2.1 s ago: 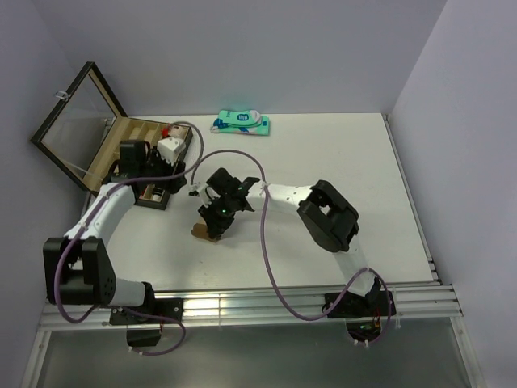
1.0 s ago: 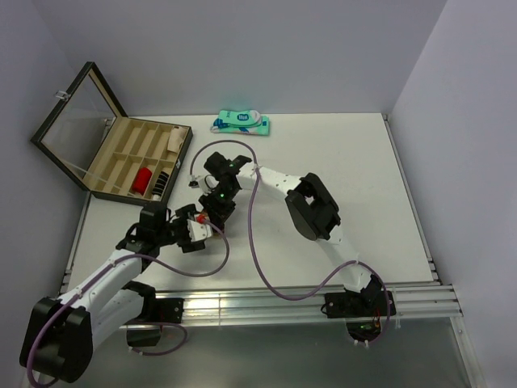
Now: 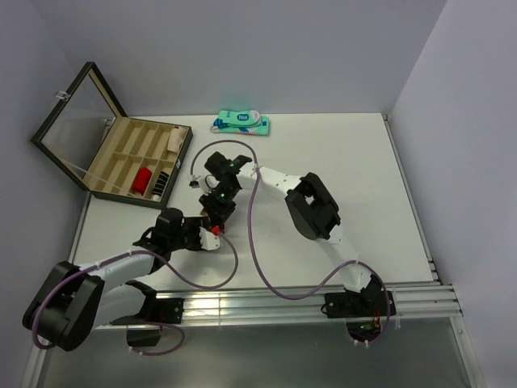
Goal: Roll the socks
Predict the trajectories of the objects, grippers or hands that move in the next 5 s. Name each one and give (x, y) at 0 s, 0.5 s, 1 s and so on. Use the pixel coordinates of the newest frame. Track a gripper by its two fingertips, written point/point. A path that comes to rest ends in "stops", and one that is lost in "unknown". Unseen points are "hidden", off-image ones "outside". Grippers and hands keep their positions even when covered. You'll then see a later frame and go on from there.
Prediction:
brown sock: (212, 221) (212, 221) hidden (221, 228) (216, 239) (212, 243) hidden hidden hidden hidden (215, 220)
robot's left gripper: (207, 220)/(210, 235) (212, 226)/(213, 228) (219, 233)/(219, 235) (219, 231)/(218, 232) (216, 240)/(216, 241) (214, 244)/(214, 244) (214, 243)/(214, 244) (214, 242)/(214, 243) (215, 226)/(216, 227) (191, 177)/(197, 176) (184, 181)/(194, 180)
robot's right gripper: (215, 231)/(218, 229) (219, 230)/(224, 226) (245, 217)/(254, 213) (262, 208)/(273, 204) (228, 236)/(237, 225) (218, 247)/(226, 231) (218, 252)/(224, 236) (219, 249)/(223, 239) (221, 238)/(225, 231) (221, 232)/(226, 226) (220, 227)/(226, 224)

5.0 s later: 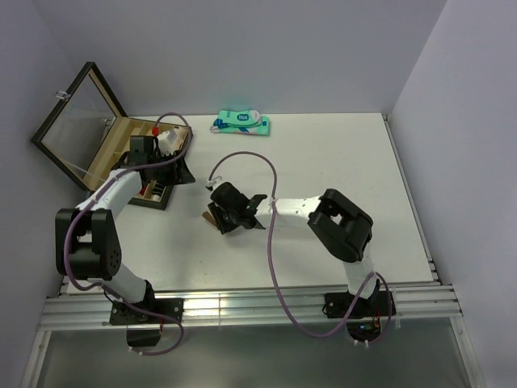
brown sock: (215, 221) (217, 217) (217, 217) (216, 217) (216, 219) (218, 218) (221, 223) (225, 227) stops
robot's left gripper: (184, 181)/(194, 180) (187, 189)/(198, 187) (199, 196)/(209, 197) (195, 191)/(203, 199) (196, 202)/(200, 220) (204, 206)/(206, 227) (213, 208)/(212, 229) (221, 213)/(218, 232) (222, 218)/(220, 230) (222, 225)/(221, 226) (223, 223)/(223, 225)
robot's right gripper: (220, 227)/(226, 224) (217, 223)/(224, 222) (217, 221)/(223, 221) (217, 223)/(222, 223) (217, 225)/(222, 224) (219, 226)/(223, 225) (222, 229)/(226, 228) (224, 230)/(228, 230) (225, 232)/(229, 233) (226, 231)/(231, 233) (232, 223)/(241, 225)

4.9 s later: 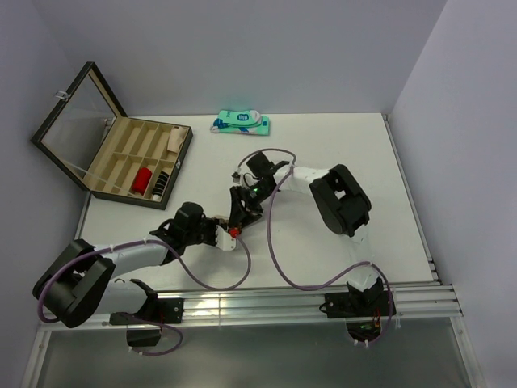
robot's left gripper: (223, 223)/(223, 225) (223, 217)/(223, 219) (212, 183)/(213, 185) (159, 126)/(161, 127) (147, 125)/(148, 126) (154, 130)/(156, 131) (158, 139)/(159, 139) (161, 142)/(162, 142) (161, 144)/(163, 144) (161, 146)/(163, 147) (156, 144)/(165, 146)
robot's right gripper: (230, 226)/(238, 228) (244, 204)/(254, 206) (249, 185)/(260, 187) (261, 178)/(273, 180) (264, 178)/(277, 178) (263, 180)/(276, 180) (263, 184)/(276, 184) (262, 185)/(275, 185) (262, 187)/(274, 187) (262, 191)/(274, 190) (262, 193)/(274, 192)

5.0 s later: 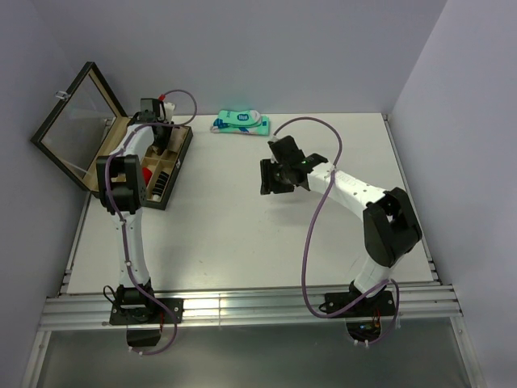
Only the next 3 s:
robot's left gripper: (156, 144)/(165, 146) (154, 143)/(165, 146) (153, 142)/(166, 146) (151, 141)/(165, 146) (146, 132)/(161, 137) (177, 139)/(197, 151) (226, 161)/(241, 184)
robot's right gripper: (262, 193)/(274, 192) (260, 191)/(272, 190) (259, 192)/(271, 190) (259, 193)/(270, 191) (258, 188)/(270, 187) (271, 166)/(284, 165) (290, 173)/(306, 172)

